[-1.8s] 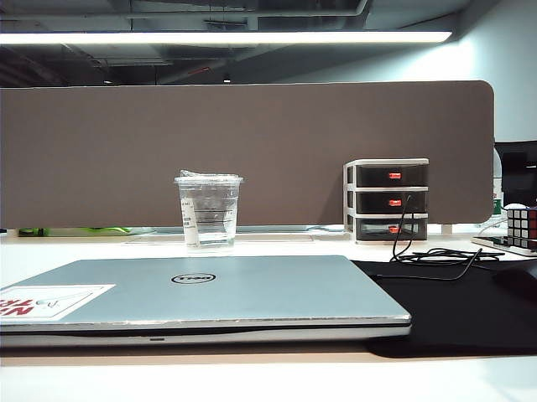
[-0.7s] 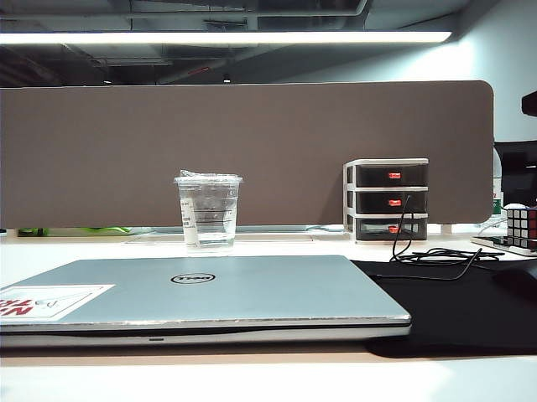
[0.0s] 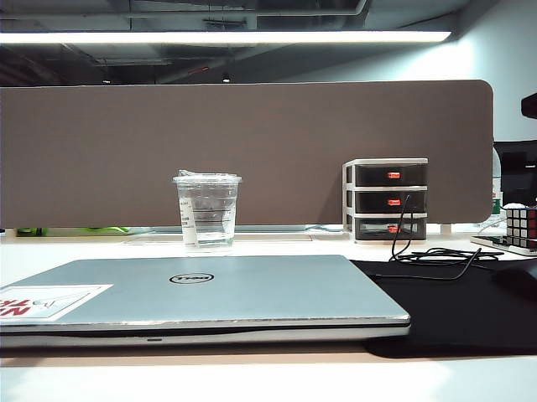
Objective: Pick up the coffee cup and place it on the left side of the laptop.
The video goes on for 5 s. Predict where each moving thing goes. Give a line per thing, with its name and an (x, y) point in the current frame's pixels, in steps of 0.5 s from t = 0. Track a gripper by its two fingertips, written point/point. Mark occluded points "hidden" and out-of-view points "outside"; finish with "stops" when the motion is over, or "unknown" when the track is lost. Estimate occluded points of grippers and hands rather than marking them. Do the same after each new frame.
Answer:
robot's left gripper: outside outside/(9, 18) (66, 118)/(105, 92) (81, 162)/(122, 144) (117, 166)/(146, 167) (156, 201)/(176, 198) (173, 219)/(190, 218) (194, 218)/(210, 216) (196, 220)/(212, 218) (200, 209)/(215, 207) (210, 214)/(225, 214)

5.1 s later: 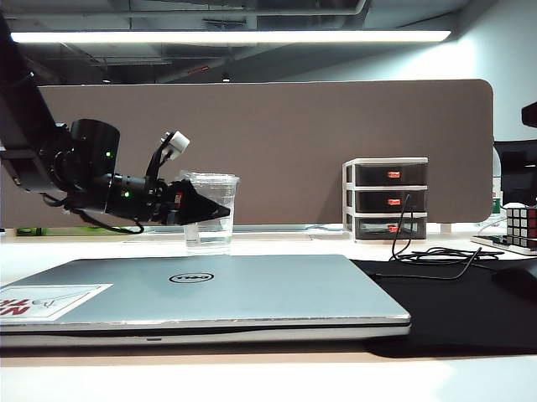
clear plastic coffee cup: (208, 213) (208, 213) (200, 210) (186, 203) (129, 188) (88, 203) (41, 191) (12, 174) (3, 197) (2, 220) (2, 226)
robot's left gripper: (211, 213)/(226, 212) (210, 211)/(226, 211) (210, 211)/(221, 211) (196, 206)/(207, 205) (130, 182)/(140, 178) (92, 208)/(102, 203) (39, 209)/(50, 206) (13, 162)/(28, 162) outside/(9, 194) outside/(8, 218) outside/(7, 223)
robot's right gripper: (529, 116)/(529, 116) (530, 116)/(530, 116) (531, 130)/(531, 130) (531, 131)/(531, 131) (531, 131)/(531, 131) (531, 130)/(531, 130) (530, 129)/(530, 129) stops

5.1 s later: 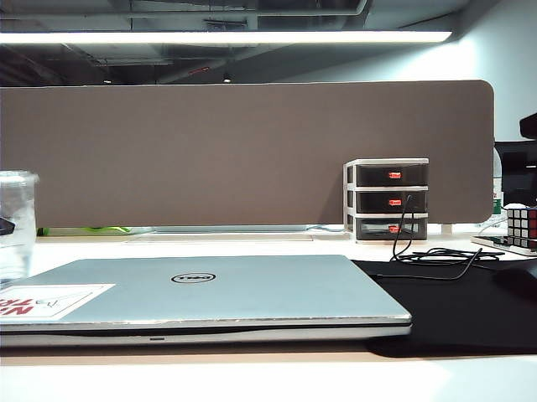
robot's left gripper: outside/(9, 227) outside/(13, 235) outside/(18, 231) outside outside outside outside outside outside outside outside
robot's right gripper: (527, 127)/(527, 127) (527, 127)/(527, 127) (527, 127)/(527, 127) (527, 127)/(527, 127) (527, 127)/(527, 127) (527, 127)/(527, 127) (524, 122)/(524, 122) (522, 110)/(522, 110) (522, 110)/(522, 110) (522, 94)/(522, 94) (522, 89)/(522, 89)

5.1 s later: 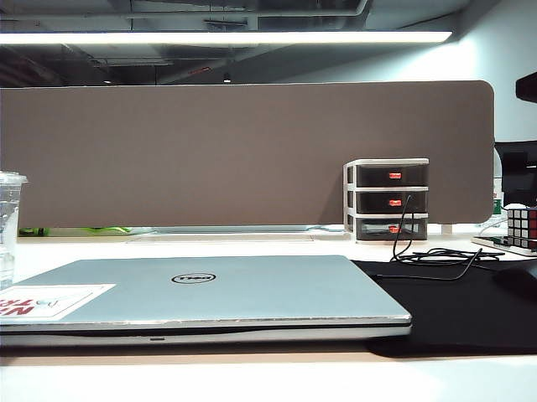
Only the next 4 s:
robot's right gripper: (522, 89)/(522, 89) (530, 81)/(530, 81) outside outside outside outside outside stops

